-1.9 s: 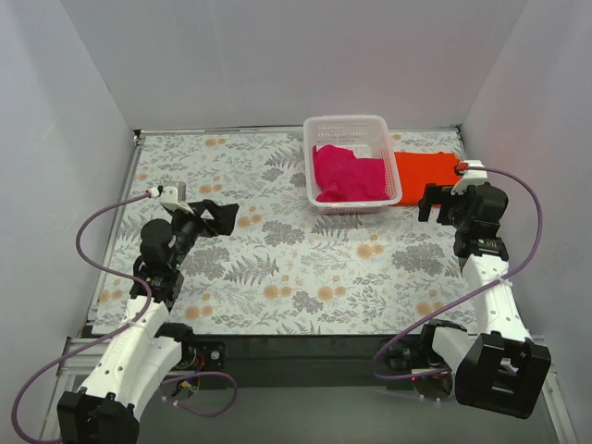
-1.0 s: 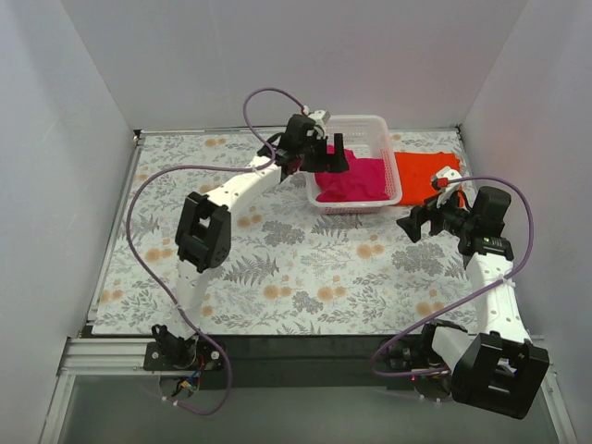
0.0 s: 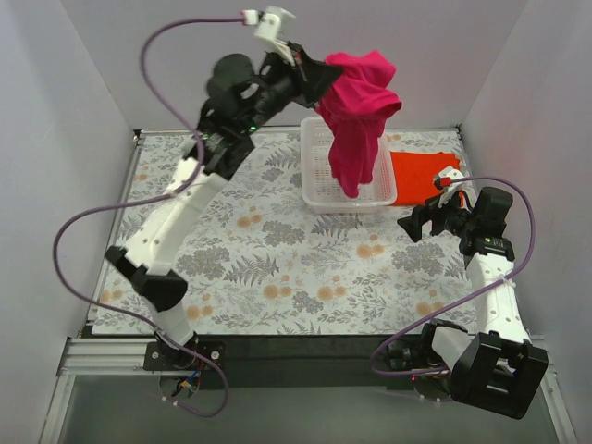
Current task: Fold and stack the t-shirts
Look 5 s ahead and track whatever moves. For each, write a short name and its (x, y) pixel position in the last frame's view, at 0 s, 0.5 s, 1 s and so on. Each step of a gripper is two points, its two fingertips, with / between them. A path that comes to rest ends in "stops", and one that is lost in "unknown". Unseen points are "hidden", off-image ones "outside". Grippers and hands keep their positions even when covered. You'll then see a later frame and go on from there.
magenta t-shirt: (358, 113) (317, 172) (330, 237) (330, 279) stops
white plastic basket: (348, 164) (348, 164) (348, 164) (345, 164) (331, 165) (316, 165) (252, 167) (206, 168) (205, 168) (207, 166) (176, 170)
robot's left gripper: (341, 69)/(345, 70) (324, 102)/(326, 104) (326, 186)/(329, 191) (301, 187)/(327, 194) (294, 184)/(314, 177) (288, 179)/(293, 177) (174, 184)/(179, 183) (146, 187)/(167, 181) (197, 149)/(221, 140) (242, 173)/(253, 170) (216, 180)/(224, 179)

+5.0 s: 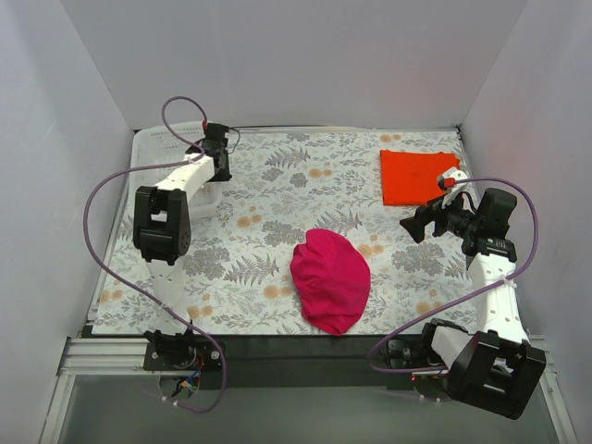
magenta t-shirt: (330, 279) (330, 279) (330, 279) (330, 279) (329, 270) (327, 253) (328, 248) (335, 212) (326, 187) (310, 215) (305, 242)
white plastic basket: (176, 170) (160, 171) stops
robot's left gripper: (213, 180)/(221, 180) (195, 180)/(211, 179) (186, 157)/(219, 152) (218, 227)/(243, 225) (224, 224)/(246, 225) (243, 225)/(259, 227) (283, 210)/(299, 213) (317, 202)/(319, 203) (331, 115)/(333, 118) (309, 113)/(311, 117) (307, 158)/(309, 163)
robot's right gripper: (401, 219)/(427, 202) (400, 220)/(425, 203) (357, 271)/(358, 240) (329, 285)/(320, 261) (322, 271)/(322, 270) (328, 176)/(329, 175) (332, 184)/(332, 182) (344, 177)/(344, 176) (388, 82)/(389, 80) (420, 74)/(426, 68) (341, 217)/(339, 180)

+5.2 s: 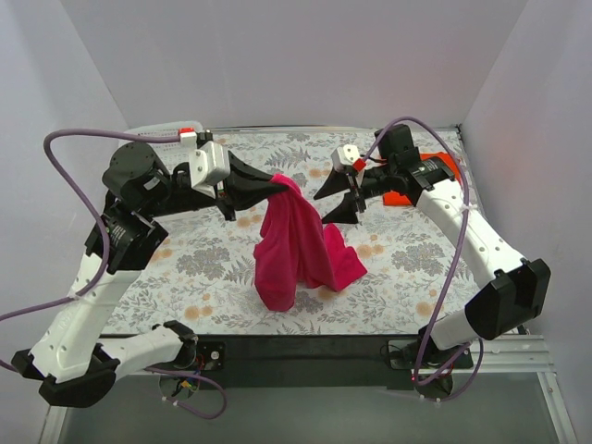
magenta t-shirt: (302, 248) (304, 251) (334, 121) (326, 158) (314, 242) (313, 248) (313, 248) (313, 248) (316, 246) (320, 243) (322, 243)
robot's left gripper: (288, 179)/(289, 185) (297, 174)/(299, 179) (284, 101)/(287, 104) (263, 161)/(266, 164) (248, 223)/(264, 239) (244, 226)/(268, 229) (249, 216)/(272, 217) (262, 204)/(279, 206) (265, 200)/(268, 200) (247, 199)/(250, 199) (248, 192)/(250, 192)
robot's right gripper: (317, 221)/(312, 200) (294, 225)/(294, 224) (360, 67)/(361, 66) (344, 171)/(345, 169) (333, 260)/(331, 235) (374, 223)/(386, 217) (371, 225)/(384, 223) (370, 224)/(380, 223) (378, 225)/(378, 225) (416, 234)/(417, 234) (407, 252)/(408, 251)

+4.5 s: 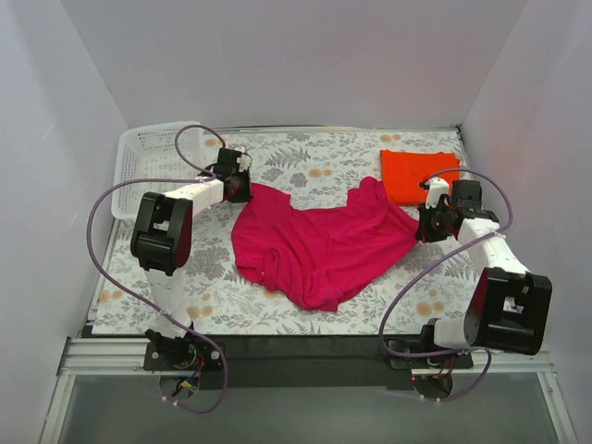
magenta t-shirt: (320, 242) (322, 243) (325, 244) (325, 244) (325, 244) (325, 244) (325, 243) (329, 226) (329, 218) stops
robot's left gripper: (248, 199)/(251, 199) (248, 189)/(251, 189) (240, 181)/(259, 180) (245, 206)/(263, 203) (243, 190)/(259, 187) (244, 194)/(259, 191) (249, 197)/(252, 196) (240, 177)/(242, 177) stops
robot's right gripper: (417, 237)/(418, 236) (407, 248)/(407, 247) (407, 243)/(418, 233) (387, 210)/(395, 200) (352, 192)/(358, 183) (350, 195)/(356, 186) (351, 192)/(352, 191) (383, 145)/(384, 145) (370, 169)/(382, 159) (376, 196)/(381, 183) (380, 192)/(380, 190)

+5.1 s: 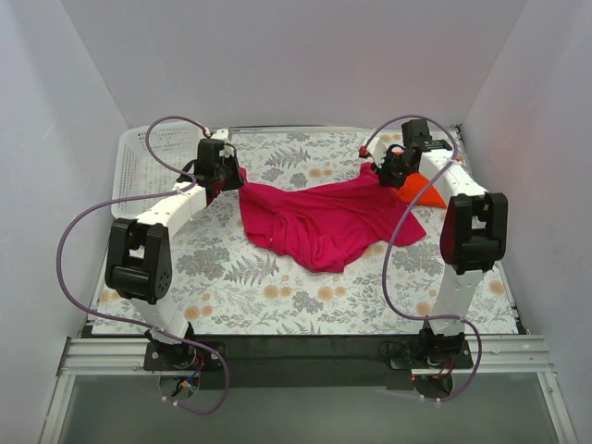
magenta t-shirt: (329, 219) (320, 224) (318, 227) (315, 229) (315, 230) (316, 230) (312, 233) stops
robot's left gripper: (240, 179)/(243, 179) (237, 177)/(240, 177) (236, 189)/(239, 189) (235, 190)/(238, 190) (235, 190)/(238, 190) (235, 190)/(238, 189) (234, 194)/(237, 194) stops
robot's right gripper: (381, 186)/(382, 184) (362, 205)/(363, 204) (341, 254)/(343, 239) (346, 272)/(347, 260) (345, 258)/(345, 257) (331, 224)/(331, 223) (294, 264)/(292, 252) (323, 258)/(323, 244) (313, 276)/(313, 262) (314, 269)/(314, 268) (319, 258)/(320, 250)

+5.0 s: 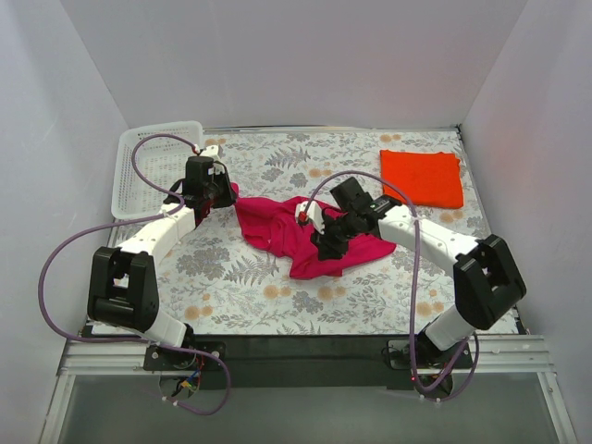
magenta t-shirt: (312, 233) (312, 233) (313, 233) (314, 234) (315, 234) (313, 234) (313, 233) (313, 232) (313, 230) (310, 212) (308, 195)
robot's left gripper: (233, 195)/(236, 195) (233, 196)/(236, 196) (233, 197)/(235, 196) (233, 198)/(235, 197) (233, 198)/(236, 197) (234, 198)/(237, 197) (235, 197)/(237, 196) (235, 197)/(238, 196) (234, 194)/(237, 194) (221, 145)/(224, 144) (162, 89)/(166, 89)
robot's right gripper: (318, 260)/(319, 251) (315, 268)/(316, 263) (322, 257)/(322, 256) (366, 243)/(367, 242) (369, 282)/(370, 275) (356, 272)/(358, 259) (354, 274)/(358, 263) (359, 266)/(359, 265) (371, 235)/(371, 234) (388, 157)/(389, 156) (498, 55)/(501, 54)

